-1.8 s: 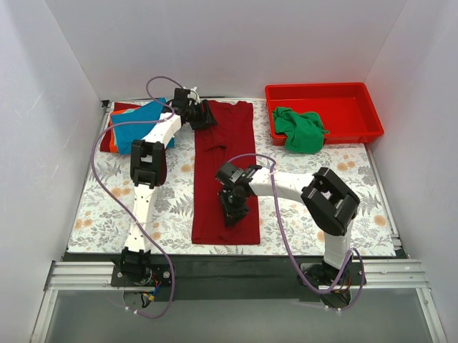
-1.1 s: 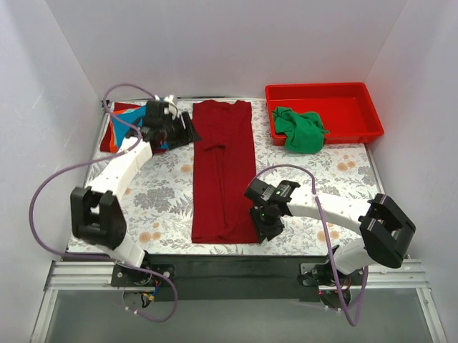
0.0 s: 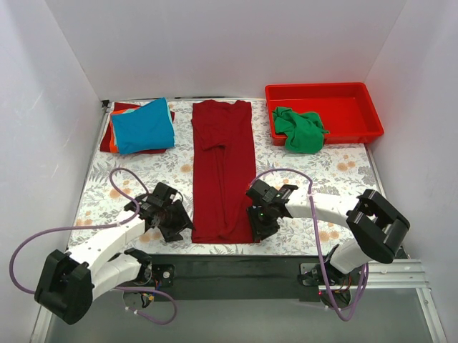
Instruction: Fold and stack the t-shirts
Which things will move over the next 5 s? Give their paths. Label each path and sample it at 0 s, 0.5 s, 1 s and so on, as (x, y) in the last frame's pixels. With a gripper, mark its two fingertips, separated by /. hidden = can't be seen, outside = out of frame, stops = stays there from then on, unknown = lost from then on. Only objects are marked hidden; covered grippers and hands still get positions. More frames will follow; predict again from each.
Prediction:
dark red t-shirt: (225, 172) (225, 172) (225, 172) (228, 174) (228, 173) (228, 168) (226, 159) (225, 153) (225, 149) (225, 146) (224, 144)
robot's left gripper: (187, 238)/(193, 225) (193, 238)/(196, 229) (200, 235)/(200, 235) (201, 236)/(201, 236) (201, 237)/(201, 237) (200, 220)/(200, 220) (199, 199)/(199, 199) (204, 166)/(204, 166) (203, 159)/(203, 159) (200, 155)/(200, 155) (200, 152)/(200, 152)
robot's right gripper: (253, 239)/(261, 238) (254, 238)/(257, 237) (258, 239)/(258, 239) (268, 238)/(268, 238) (268, 238)/(268, 238) (265, 222)/(265, 222) (262, 192)/(262, 192) (261, 166)/(261, 166) (259, 159)/(259, 159) (255, 154)/(255, 154) (253, 151)/(254, 151)

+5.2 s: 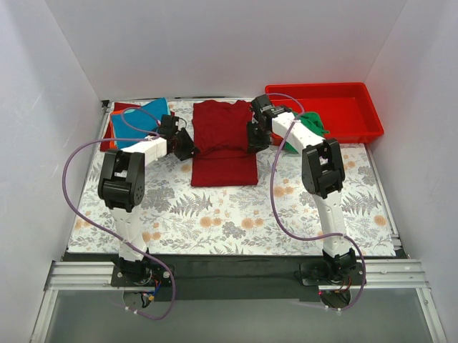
dark red t-shirt: (224, 144) (224, 144) (224, 144) (223, 145) (219, 150) (218, 158) (218, 171) stops
robot's left gripper: (197, 155)/(199, 149) (195, 153)/(198, 145) (223, 176)/(226, 168) (225, 180)/(228, 173) (226, 192)/(230, 185) (229, 201)/(233, 194) (220, 214)/(226, 206) (203, 213)/(208, 204) (187, 224)/(191, 213) (187, 227)/(191, 216) (187, 228)/(190, 219)
robot's right gripper: (248, 151)/(255, 151) (242, 137)/(254, 137) (233, 157)/(244, 156) (233, 164)/(244, 163) (229, 159)/(240, 159) (228, 155)/(239, 155) (235, 146)/(246, 147) (254, 199)/(266, 197) (251, 208)/(261, 208) (250, 215)/(258, 215) (252, 215)/(255, 215)

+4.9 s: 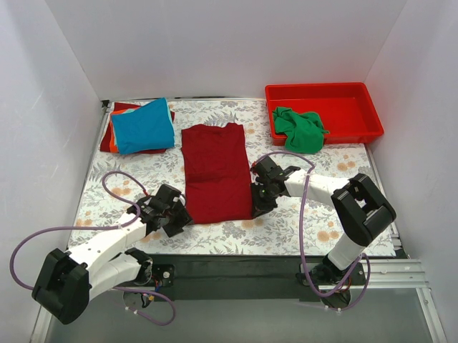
dark red t-shirt: (218, 174) (218, 174) (218, 174) (218, 174) (220, 173) (223, 174) (227, 179) (230, 179) (233, 175) (232, 172) (231, 171)
robot's left gripper: (187, 229)/(190, 218) (186, 227)/(189, 220) (189, 222)/(190, 219) (189, 220)/(189, 220) (191, 204)/(191, 204) (190, 207)/(190, 207) (193, 198)/(193, 198) (201, 186)/(201, 186) (199, 170)/(199, 170) (195, 162)/(195, 162) (194, 161)/(194, 161)
robot's right gripper: (252, 215)/(255, 215) (252, 215)/(254, 215) (252, 215)/(254, 215) (253, 215)/(253, 215) (258, 205)/(258, 205) (266, 205)/(266, 205) (273, 200)/(273, 200) (276, 175)/(276, 175) (269, 152)/(269, 152) (259, 140)/(259, 140) (255, 140)/(255, 140)

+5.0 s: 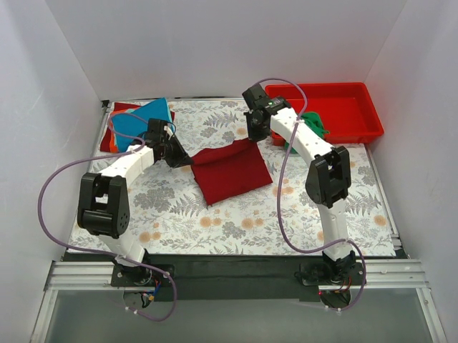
dark red t-shirt: (231, 171) (231, 171) (230, 170) (230, 170) (230, 170) (230, 170) (234, 170) (225, 166) (210, 159) (189, 140) (166, 124)
robot's left gripper: (195, 161)/(195, 161) (195, 162)/(195, 162) (186, 161)/(192, 145) (194, 185)/(199, 169) (198, 190)/(202, 174) (201, 185)/(202, 169) (213, 180)/(214, 168) (211, 172)/(211, 172) (188, 156)/(188, 155) (174, 121)/(174, 121) (153, 111)/(153, 110)
robot's right gripper: (255, 140)/(255, 140) (252, 140)/(252, 140) (243, 132)/(259, 130) (240, 154)/(254, 153) (237, 170)/(249, 169) (237, 172)/(249, 171) (236, 172)/(248, 171) (237, 175)/(249, 174) (242, 172)/(254, 170) (246, 180)/(258, 179) (248, 185)/(261, 184)

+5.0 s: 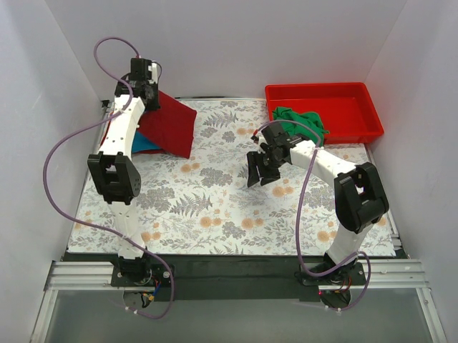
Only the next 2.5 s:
dark red t-shirt: (167, 124) (151, 119) (140, 117) (139, 124) (139, 128) (139, 128)
robot's left gripper: (156, 111)/(156, 111) (135, 105)/(135, 104) (120, 102)/(120, 102) (94, 119)/(100, 101) (145, 147)/(153, 129) (180, 193)/(189, 175)
robot's right gripper: (248, 185)/(261, 183) (249, 187)/(262, 186) (249, 193)/(261, 192) (249, 190)/(262, 188) (255, 179)/(269, 176) (263, 174)/(278, 172)

